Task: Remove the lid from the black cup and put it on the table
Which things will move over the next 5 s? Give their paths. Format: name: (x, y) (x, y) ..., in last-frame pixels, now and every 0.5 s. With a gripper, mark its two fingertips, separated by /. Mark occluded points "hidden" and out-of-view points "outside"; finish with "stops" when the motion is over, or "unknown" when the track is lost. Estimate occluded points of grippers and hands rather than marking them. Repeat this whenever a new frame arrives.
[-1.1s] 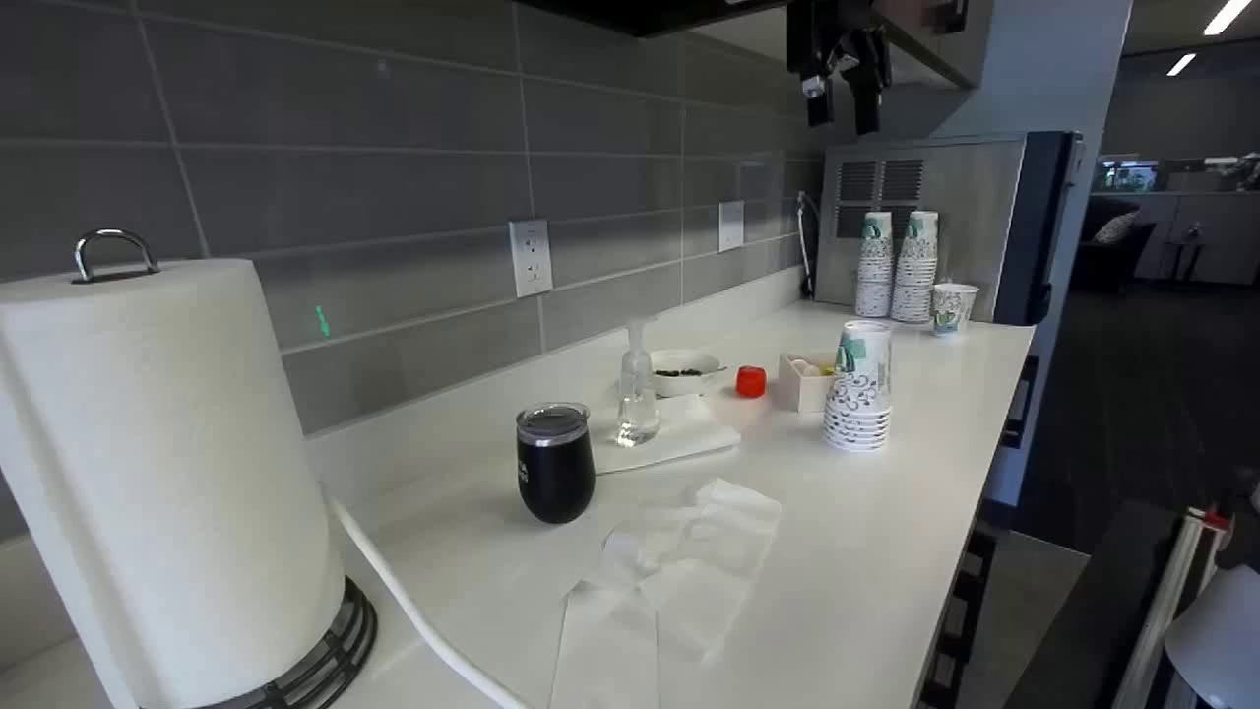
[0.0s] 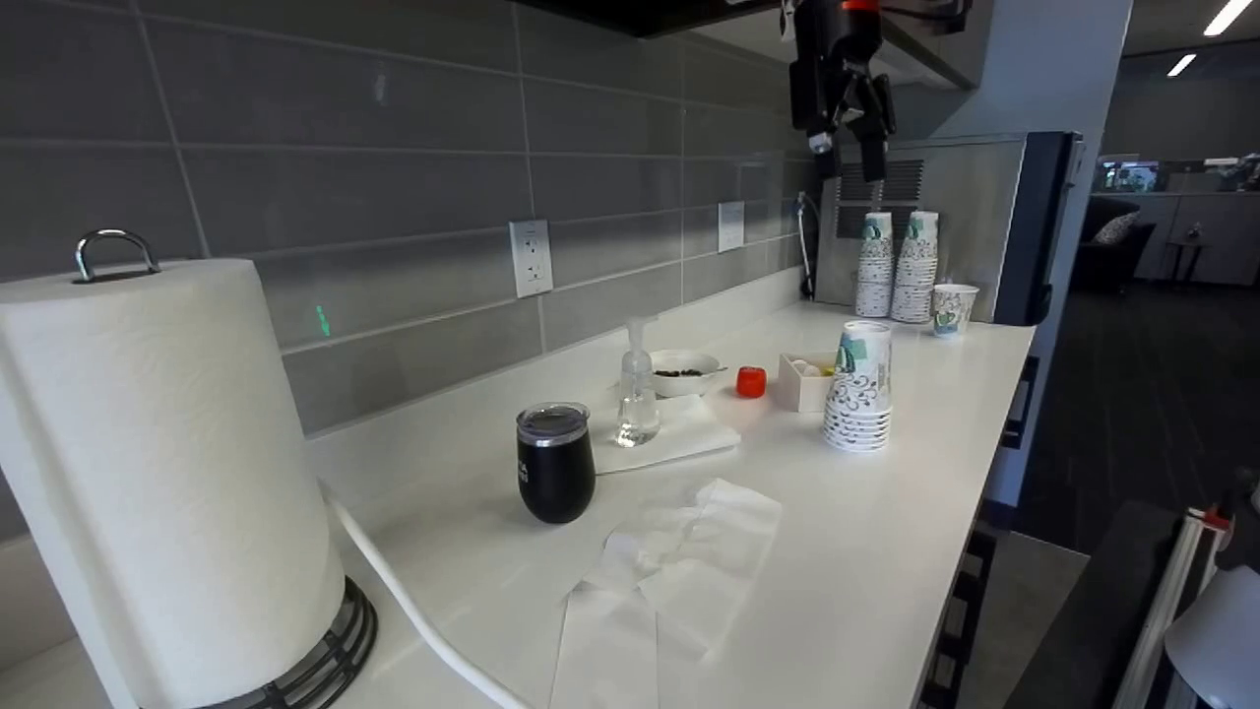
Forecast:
gripper: (875, 182)/(834, 181) (872, 260)/(829, 270) (785, 335)/(733, 351) (704, 364)/(647, 380) (650, 361)/(587, 380) (616, 392)/(550, 414) (599, 401)/(533, 424) (589, 405)/(524, 428) (580, 408)/(515, 431) stops

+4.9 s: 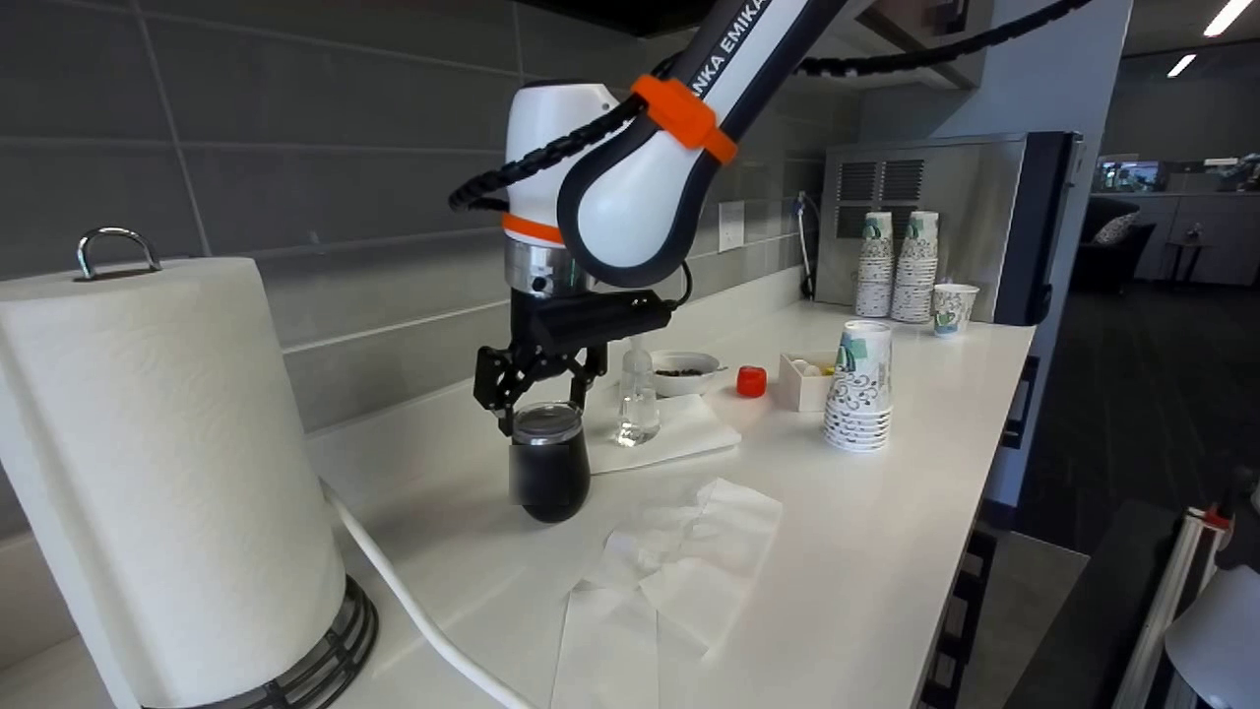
clear plastic lid: (545, 420) (544, 420) (543, 421) (542, 419) (543, 409) (567, 398) (628, 400) (644, 413) (641, 441) (636, 471) (634, 480)
gripper: (574, 407)/(510, 429) (571, 405)/(508, 427) (568, 407)/(509, 427) (566, 407)/(506, 429) (567, 397)/(507, 420) (596, 386)/(534, 407) (659, 389)/(597, 405) (673, 403)/(612, 412) (668, 436)/(609, 444) (662, 460)/(603, 470) (657, 446)/(594, 454)

